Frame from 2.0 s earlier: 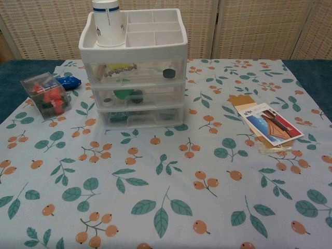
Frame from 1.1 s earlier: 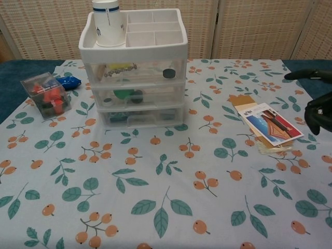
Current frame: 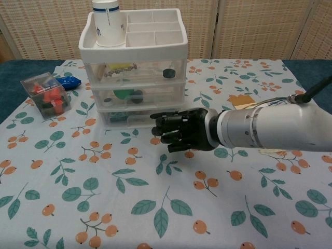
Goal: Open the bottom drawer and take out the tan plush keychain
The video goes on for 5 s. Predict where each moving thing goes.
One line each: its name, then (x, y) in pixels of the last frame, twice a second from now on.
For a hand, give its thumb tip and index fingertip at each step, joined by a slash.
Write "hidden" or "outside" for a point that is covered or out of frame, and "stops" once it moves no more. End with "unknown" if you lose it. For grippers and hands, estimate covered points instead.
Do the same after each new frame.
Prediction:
clear plastic drawer: (141, 108) (141, 108) (141, 108) (138, 108) (137, 110) (137, 113) (136, 115) stops
black and silver robot hand: (156, 134)/(151, 117) (136, 136)/(137, 121) (129, 136)/(131, 123) (123, 138)/(126, 125) (122, 141)/(124, 128) (122, 145)/(124, 131) (124, 150)/(125, 135) (131, 147)/(125, 125) (162, 141)/(148, 114) (172, 140)/(160, 115) (172, 144)/(160, 118)

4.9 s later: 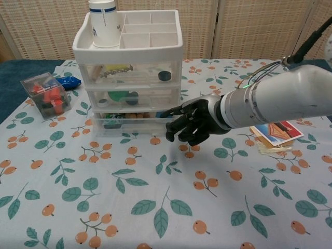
clear plastic drawer: (136, 116) (135, 125) (133, 136) (132, 140) stops
tan plush keychain: (135, 110) (133, 118) (131, 128) (130, 131) stops
black and silver robot hand: (171, 140)/(160, 116) (175, 158)/(159, 129) (180, 177)/(157, 144) (183, 180)/(158, 145) (180, 168)/(147, 123) (172, 136)/(129, 104) (155, 133)/(105, 102) (149, 134)/(98, 111) (146, 137)/(100, 119) (145, 137)/(104, 124) (145, 136)/(109, 130)

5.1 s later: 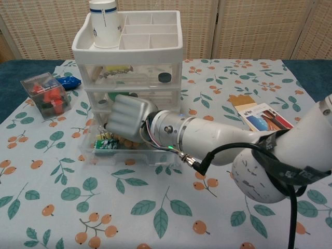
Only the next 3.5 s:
tan plush keychain: (130, 132) (131, 133) (132, 133) (129, 126) (136, 118) (196, 127) (212, 146) (211, 150)
black and silver robot hand: (145, 136)/(110, 131) (144, 136)/(118, 133) (145, 136)/(119, 133) (142, 129)/(116, 126) (151, 120)/(121, 110) (212, 127)/(179, 107) (226, 135)/(186, 114) (275, 105)/(236, 74)

